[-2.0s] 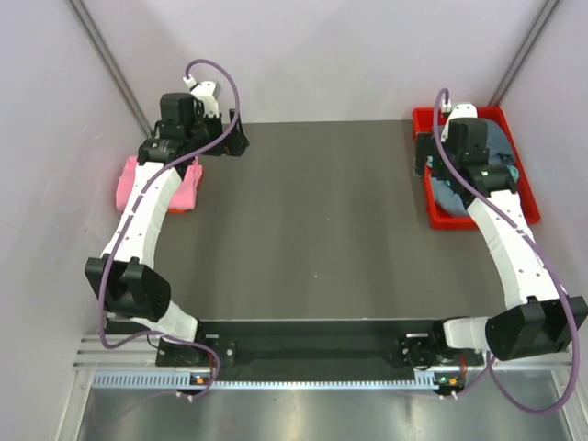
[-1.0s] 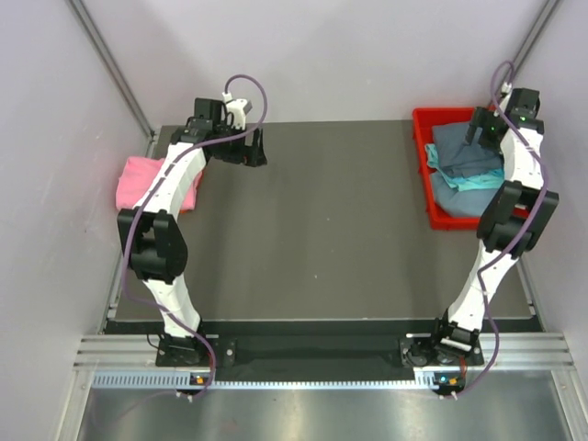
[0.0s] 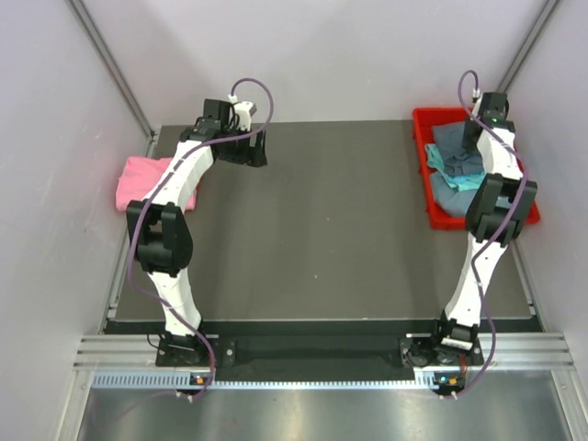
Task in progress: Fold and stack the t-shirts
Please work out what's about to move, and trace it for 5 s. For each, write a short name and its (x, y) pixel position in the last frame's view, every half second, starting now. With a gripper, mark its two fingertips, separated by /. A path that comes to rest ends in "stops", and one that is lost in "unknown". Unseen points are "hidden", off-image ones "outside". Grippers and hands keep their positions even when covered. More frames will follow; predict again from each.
slate blue t-shirt: (470, 148) (434, 133) (348, 177) (363, 230) (363, 231) (363, 231) (363, 231) (362, 230) (299, 192) (303, 184) (340, 193)
robot's left gripper: (243, 159)/(267, 163) (227, 145)/(255, 151) (215, 158)/(246, 160) (245, 208)/(268, 209) (253, 205)/(276, 210) (241, 184)/(266, 190) (237, 180)/(263, 185) (230, 179)/(256, 182) (215, 161)/(242, 160) (218, 163)/(244, 161) (224, 179)/(249, 178)
robot's right gripper: (469, 150)/(469, 150) (455, 79)/(455, 79) (373, 132)/(373, 132) (370, 186)/(389, 179) (322, 223)/(330, 213) (311, 245)/(315, 233) (318, 243)/(322, 233) (320, 233)/(320, 233) (297, 146)/(297, 146) (366, 130)/(366, 130) (357, 179)/(367, 170)

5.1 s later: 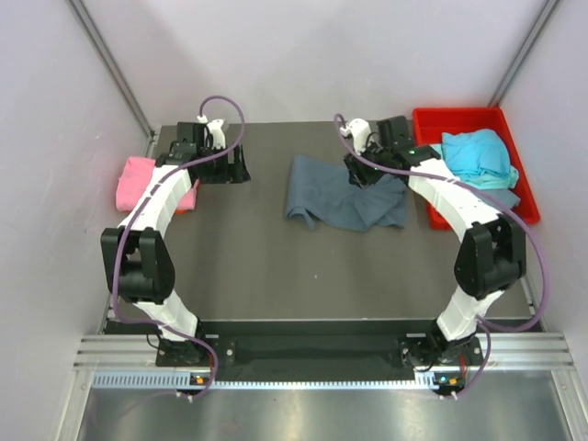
slate blue t-shirt: (345, 195) (345, 195) (345, 195) (346, 194) (349, 204) (352, 212) (352, 212) (351, 210) (346, 212) (342, 219) (341, 221)
robot's left gripper: (225, 179)/(250, 178) (226, 181)/(250, 180) (227, 180)/(251, 180) (232, 183)/(255, 181) (236, 180)/(258, 177) (237, 186)/(259, 184) (235, 185)/(258, 184) (233, 179)/(256, 179) (234, 175)/(257, 175) stops
robot's right gripper: (352, 181)/(360, 172) (350, 192)/(359, 185) (362, 190)/(363, 189) (373, 176)/(373, 176) (388, 236)/(394, 231) (382, 245)/(389, 235) (383, 260)/(387, 247) (380, 248)/(380, 248) (335, 220)/(335, 220) (349, 223)/(354, 217) (370, 237)/(376, 240)

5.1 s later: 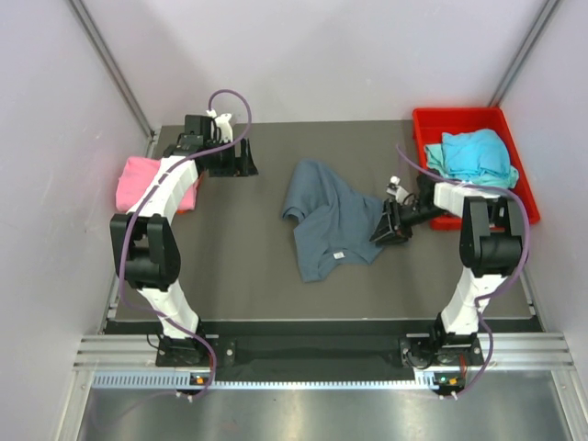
slate blue t-shirt: (341, 221) (341, 221) (341, 221) (341, 221) (341, 221) (341, 221) (344, 216) (347, 205) (338, 204) (338, 212) (338, 213)
robot's right gripper: (371, 241)/(377, 245) (378, 247)/(385, 251) (381, 236)/(382, 237) (383, 145)/(390, 144) (379, 233)/(393, 238) (376, 241)/(390, 248) (380, 228)/(380, 228) (388, 135)/(388, 135) (323, 252)/(325, 250) (362, 208)/(373, 203) (389, 242)/(398, 247)

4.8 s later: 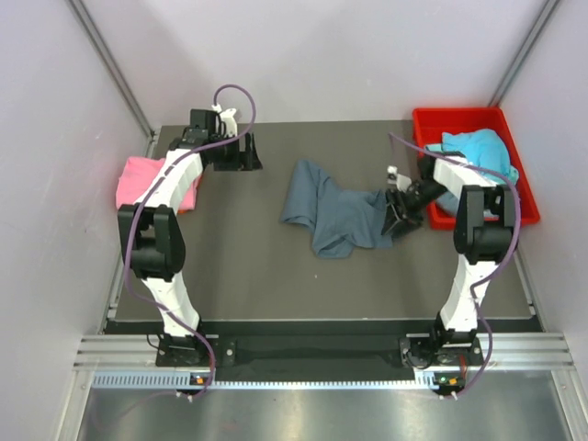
slate blue t-shirt: (338, 213) (338, 213) (338, 213) (338, 213) (339, 213) (340, 211) (347, 197) (351, 188) (355, 178) (336, 146) (332, 160)
robot's left gripper: (240, 168)/(262, 167) (244, 168)/(266, 169) (245, 165)/(268, 166) (245, 164)/(268, 166) (247, 165)/(269, 166) (246, 165)/(269, 167) (264, 173)/(288, 184) (280, 202)/(301, 206) (297, 182)/(297, 182) (270, 122)/(270, 122) (260, 145)/(281, 153)
robot's right gripper: (382, 236)/(393, 238) (387, 235)/(396, 240) (386, 241)/(396, 246) (376, 242)/(383, 245) (384, 241)/(384, 241) (387, 183)/(387, 183) (393, 129)/(393, 129) (396, 110)/(396, 110) (406, 97)/(406, 97) (415, 70)/(415, 70) (416, 75)/(416, 75)

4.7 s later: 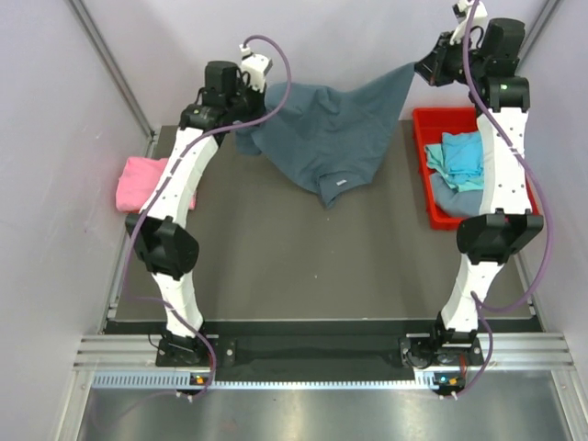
slate blue t-shirt: (327, 133) (334, 173) (335, 188) (334, 189) (334, 189) (334, 189) (334, 190) (330, 182) (324, 167) (321, 153) (339, 198)
robot's left gripper: (265, 110)/(265, 110) (260, 154)/(283, 161) (251, 179)/(268, 179) (243, 166)/(257, 167) (246, 167)/(261, 167) (254, 167)/(264, 167) (261, 167)/(261, 167) (252, 146)/(252, 146) (228, 97)/(228, 97) (192, 114)/(192, 114) (143, 121)/(143, 121)
robot's right gripper: (415, 66)/(415, 66) (411, 86)/(411, 86) (403, 105)/(403, 105) (401, 112)/(401, 112) (401, 112)/(401, 112) (402, 112)/(402, 112) (396, 113)/(396, 113) (400, 114)/(400, 114) (425, 85)/(425, 85) (481, 77)/(481, 77) (535, 115)/(535, 115)

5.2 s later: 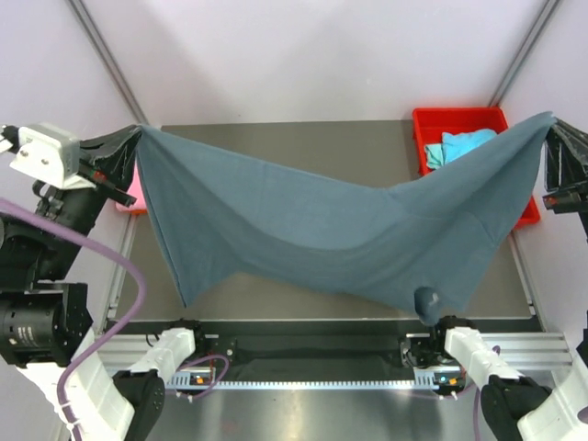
slate blue t-shirt: (349, 225) (351, 204) (362, 159) (363, 215) (355, 251) (336, 254) (326, 251) (322, 234) (315, 222) (313, 216) (311, 211)
robot's left gripper: (139, 122)/(139, 122) (151, 91)/(151, 91) (144, 93)/(144, 93) (102, 130)/(102, 130) (148, 119)/(148, 119) (220, 160)/(220, 160) (242, 159)/(242, 159) (228, 150)/(228, 150) (218, 138)/(218, 138) (217, 134)/(217, 134) (211, 134)/(211, 134)
robot's right gripper: (552, 111)/(552, 111) (537, 22)/(537, 22) (557, 36)/(557, 36) outside (573, 61)/(573, 61) (418, 112)/(418, 112) (402, 122)/(402, 122) (391, 107)/(391, 107) (388, 102)/(388, 102) (390, 96)/(390, 96) (389, 90)/(389, 90)

